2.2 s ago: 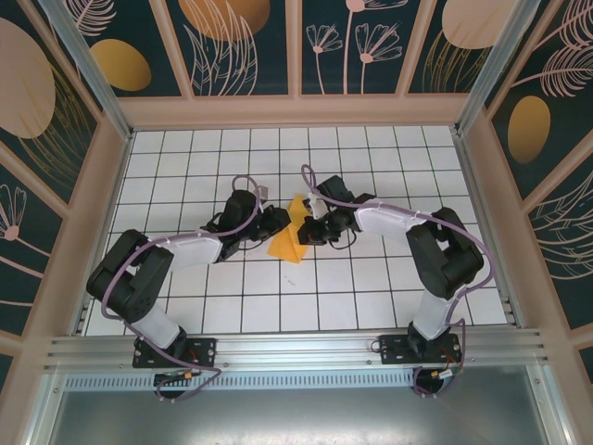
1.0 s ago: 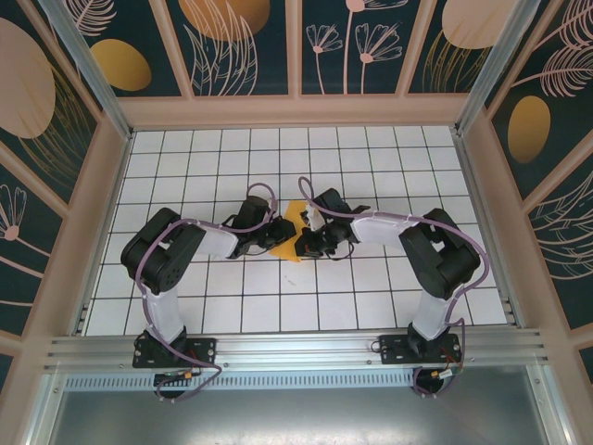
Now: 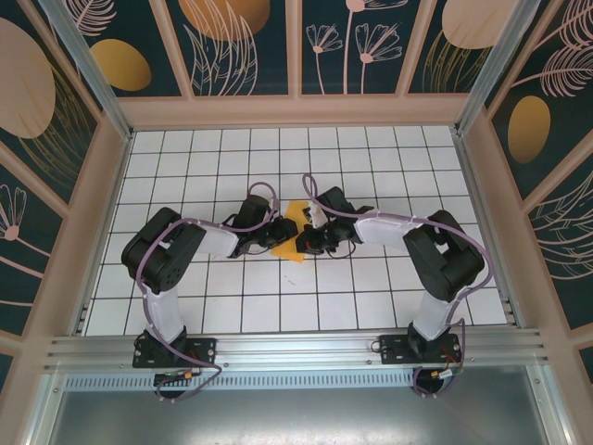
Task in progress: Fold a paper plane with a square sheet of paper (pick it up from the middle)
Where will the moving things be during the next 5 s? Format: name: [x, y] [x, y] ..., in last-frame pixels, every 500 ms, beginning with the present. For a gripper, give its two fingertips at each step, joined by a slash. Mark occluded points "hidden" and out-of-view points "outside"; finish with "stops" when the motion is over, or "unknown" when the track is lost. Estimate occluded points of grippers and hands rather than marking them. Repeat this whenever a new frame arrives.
orange paper sheet: [294, 231] [294, 230] [295, 229] [295, 229] [295, 230] [295, 229] [296, 228] [309, 225] [343, 227] [315, 252] [311, 250]
robot's left gripper: [294, 233]/[298, 231] [295, 232]/[299, 230] [293, 230]/[298, 227] [292, 224]/[296, 222] [291, 233]/[294, 231] [291, 233]/[294, 231] [291, 232]/[294, 231] [279, 212]/[284, 209] [239, 208]/[245, 204] [217, 211]/[223, 206] [278, 226]/[281, 224]
robot's right gripper: [296, 251]/[297, 251] [300, 257]/[300, 257] [308, 236]/[314, 238] [308, 230]/[317, 233] [304, 230]/[313, 233] [300, 228]/[307, 230] [302, 233]/[305, 234] [317, 225]/[317, 226] [343, 223]/[344, 222] [300, 259]/[309, 255] [334, 231]/[346, 234]

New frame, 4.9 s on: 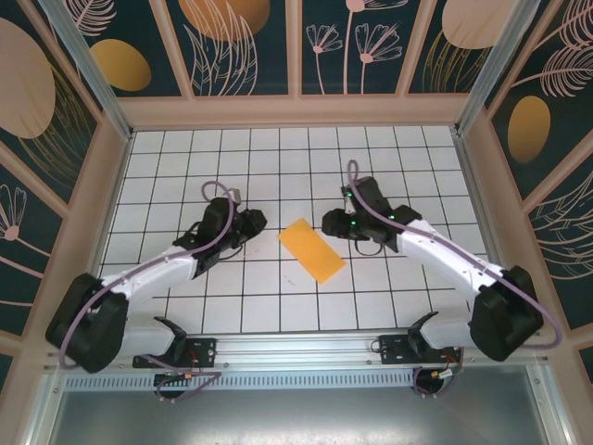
robot's left gripper: [259, 220]/[263, 217] [301, 251]/[304, 250] [302, 253]/[304, 252] [304, 249]/[309, 247] [311, 244]/[319, 238] [319, 250]/[327, 240] [321, 251]/[327, 243] [318, 254]/[324, 246] [318, 255]/[323, 249] [316, 256]/[321, 249] [311, 258]/[315, 251]
robot's right gripper: [324, 226]/[337, 228] [334, 246]/[344, 250] [334, 258]/[345, 261] [330, 250]/[339, 254] [324, 246]/[332, 251] [324, 248]/[331, 253] [323, 248]/[329, 253] [319, 251]/[326, 257] [318, 254]/[324, 259] [316, 253]/[322, 259] [314, 250]/[320, 257]

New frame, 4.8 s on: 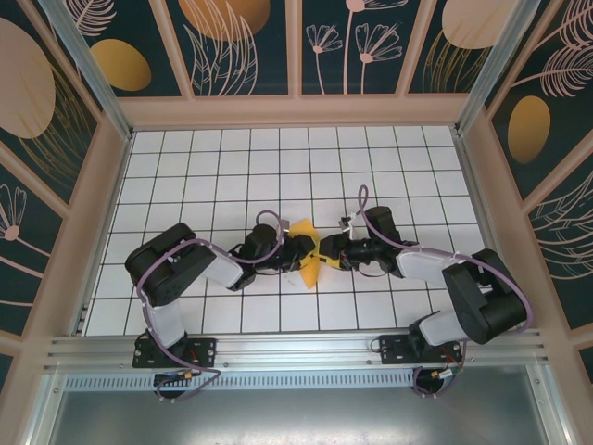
orange paper sheet: [304, 251] [304, 252] [305, 252] [306, 252] [306, 250] [302, 246] [300, 243] [299, 242] [298, 241] stops
robot's left gripper: [315, 254]/[319, 248] [314, 264]/[318, 256] [314, 266]/[318, 260] [318, 261]/[319, 260] [316, 261]/[316, 261] [304, 256]/[305, 256] [298, 253]/[299, 252] [296, 251]/[297, 251] [295, 248]/[296, 248] [291, 248]/[292, 248] [290, 246]/[290, 246]
robot's right gripper: [315, 251]/[321, 258] [314, 244]/[321, 251] [315, 244]/[321, 252] [315, 244]/[321, 251] [317, 238]/[325, 244] [324, 241]/[331, 245] [315, 250]/[319, 252] [311, 258]/[312, 259] [309, 259]/[310, 260] [305, 260]/[307, 261] [303, 260]/[305, 260]

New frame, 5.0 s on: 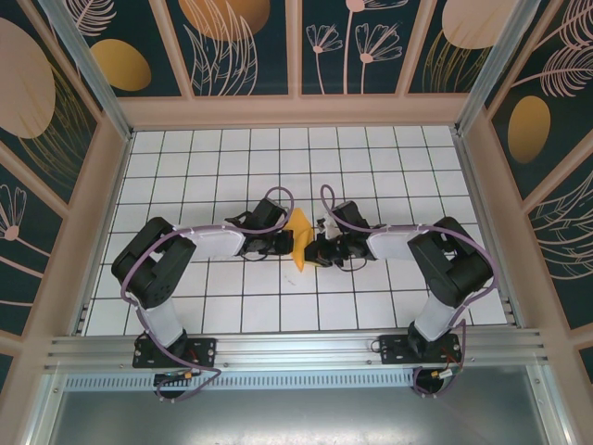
robot's right gripper: [303, 260]/[305, 260] [297, 251]/[299, 252] [298, 253]/[300, 254] [295, 255]/[297, 256] [293, 257]/[296, 258] [294, 260]/[297, 261] [292, 258]/[294, 259] [291, 262]/[293, 263] [288, 263]/[290, 264] [287, 267]/[290, 268] [297, 245]/[299, 247]

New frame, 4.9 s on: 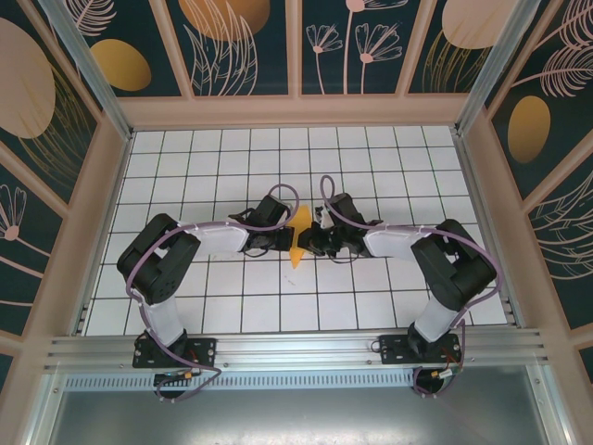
robot's right gripper: [296, 245]/[299, 247] [299, 253]/[302, 254] [303, 236]/[306, 237] [305, 238]/[307, 240] [309, 223]/[311, 224] [310, 229]/[313, 231] [307, 232]/[309, 233] [307, 233]/[309, 234] [307, 233]/[309, 234] [306, 232]/[309, 233] [301, 239]/[303, 239]

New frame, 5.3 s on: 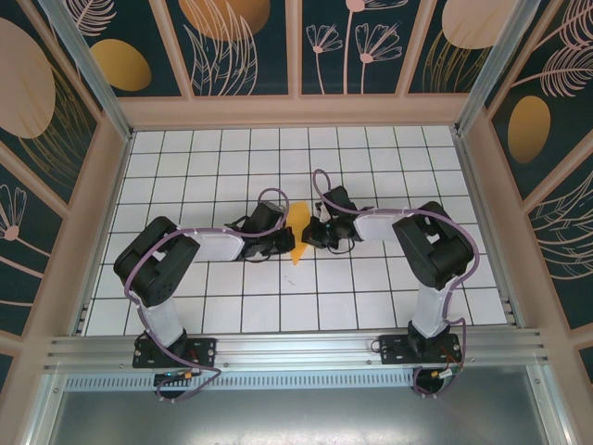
robot's right gripper: [303, 241]/[304, 242] [302, 252]/[303, 252] [299, 254]/[300, 254] [297, 259]/[298, 259] [294, 256]/[295, 257] [293, 262]/[295, 262] [308, 233]/[310, 234] [309, 236]/[311, 237] [302, 244]/[303, 245] [307, 231]/[309, 232] [307, 232]/[309, 233]

